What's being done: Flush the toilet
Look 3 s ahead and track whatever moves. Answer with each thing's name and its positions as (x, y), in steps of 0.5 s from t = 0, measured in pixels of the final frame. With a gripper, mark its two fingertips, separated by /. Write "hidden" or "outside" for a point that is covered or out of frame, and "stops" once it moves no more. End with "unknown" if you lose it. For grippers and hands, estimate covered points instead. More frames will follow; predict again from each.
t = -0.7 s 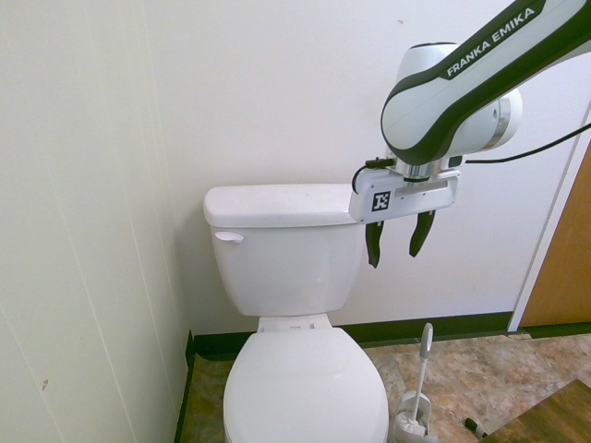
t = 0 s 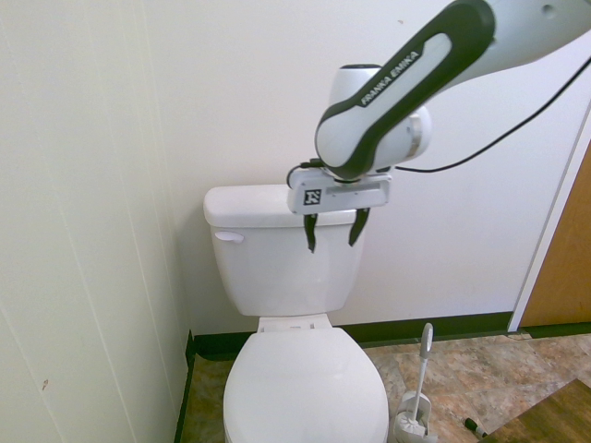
robot gripper: (312, 252)/(351, 246) (236, 229)/(276, 228) (214, 225)/(250, 225) (213, 226)/(238, 226) (219, 229)/(231, 229) (226, 234)/(228, 234) (223, 245)/(225, 245)

